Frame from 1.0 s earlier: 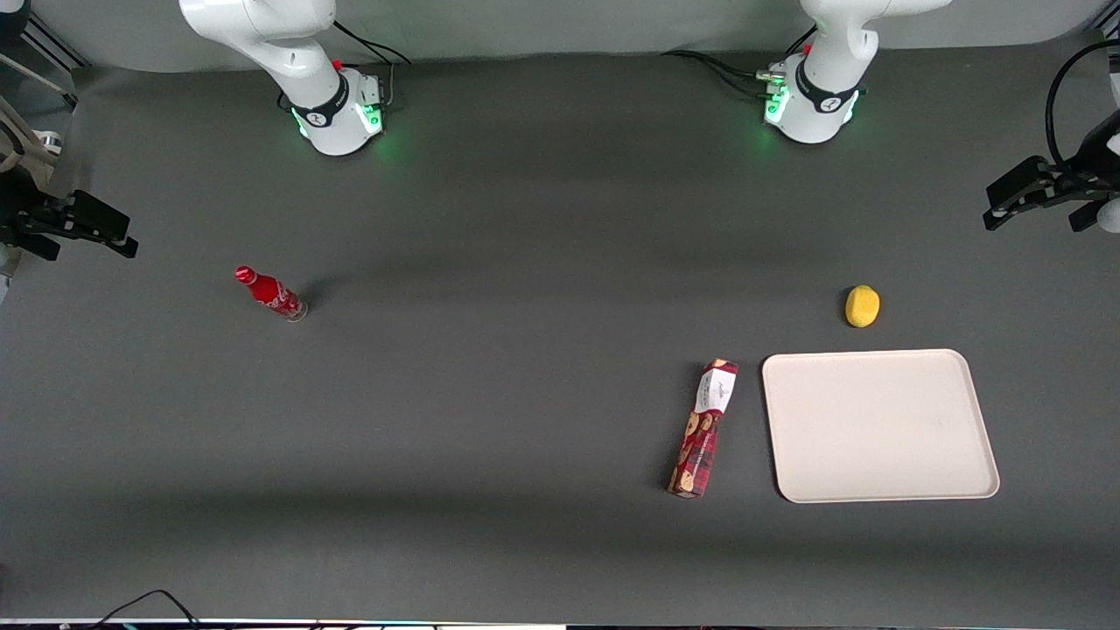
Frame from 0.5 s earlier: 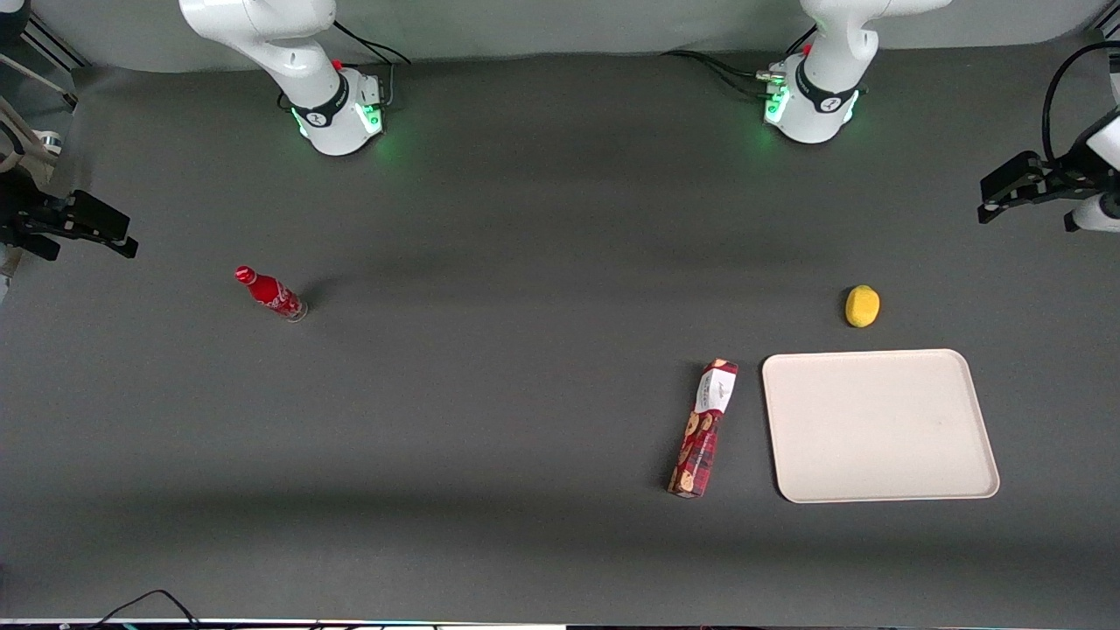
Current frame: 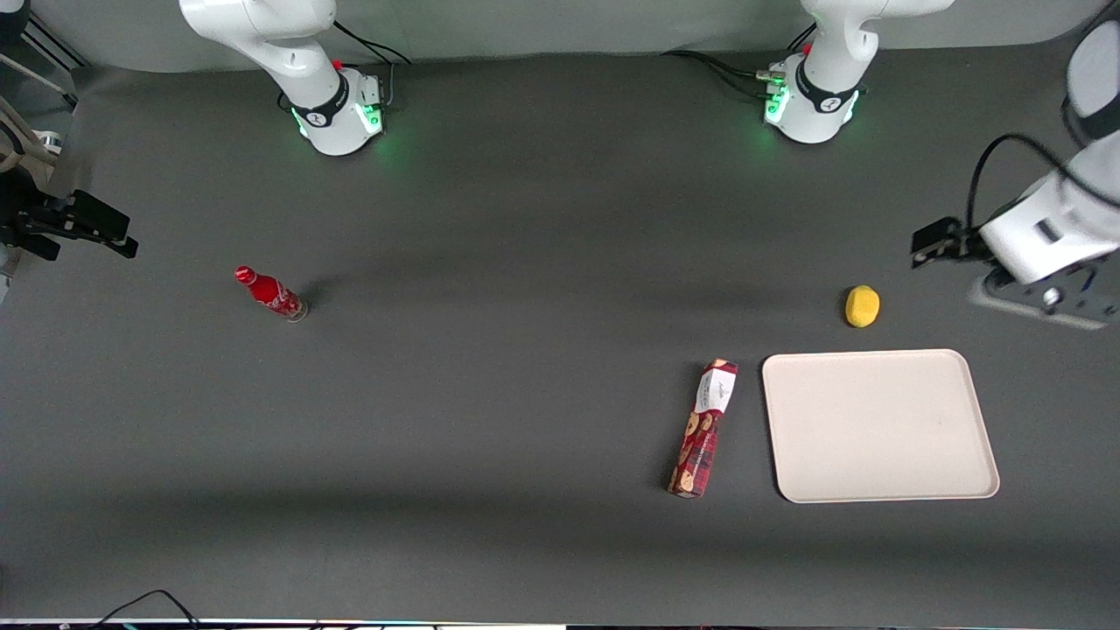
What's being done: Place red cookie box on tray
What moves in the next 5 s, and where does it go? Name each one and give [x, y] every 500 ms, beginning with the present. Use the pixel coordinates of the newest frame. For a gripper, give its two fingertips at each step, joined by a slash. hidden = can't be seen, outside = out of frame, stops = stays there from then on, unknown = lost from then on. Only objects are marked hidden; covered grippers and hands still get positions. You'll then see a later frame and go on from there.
red cookie box: [703, 427] [703, 427] [703, 427] [703, 427] [703, 427] [704, 429] [732, 433] [865, 425] [1002, 411] [1001, 416] [988, 421]
gripper: [916, 263]/[987, 278] [779, 364]/[837, 387] [702, 412]/[751, 434] [679, 425]/[724, 447] [682, 430]/[712, 445] [696, 433]/[703, 436] [715, 441]/[721, 443] [845, 431]/[852, 433] [1004, 419]/[1012, 418] [994, 425]/[1001, 424] [967, 427]/[973, 426]

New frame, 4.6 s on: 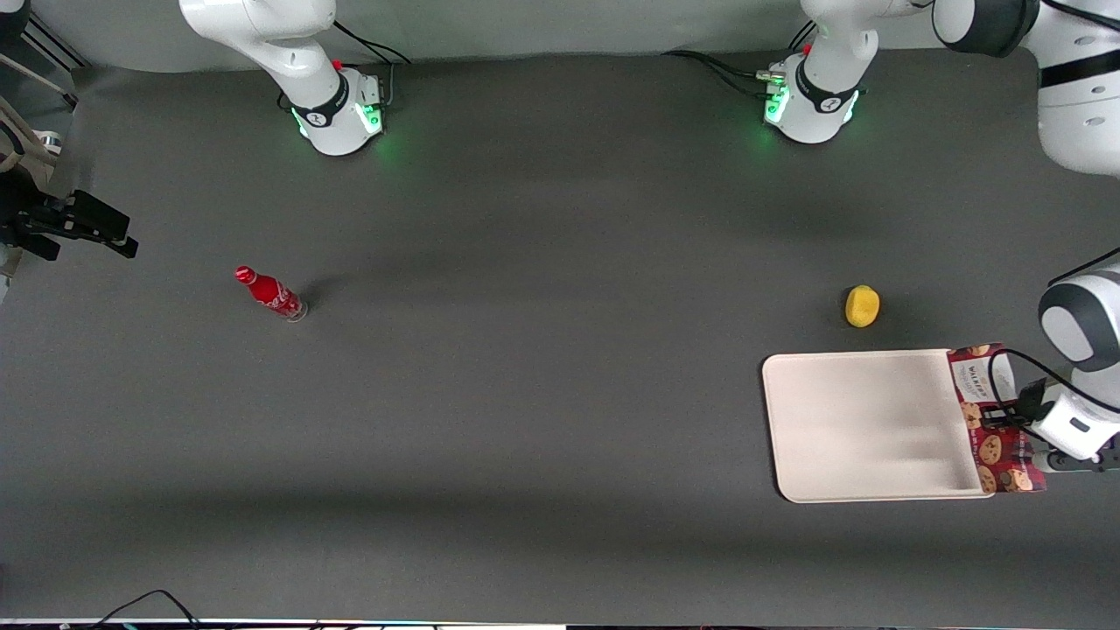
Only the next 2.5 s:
red cookie box: [996, 418] [987, 421] [978, 425] stops
gripper: [986, 424]/[992, 423] [966, 429]/[972, 428] [957, 433]/[977, 431] [981, 431]/[1036, 427] [982, 357]/[1046, 353] [1000, 244]/[1079, 238]

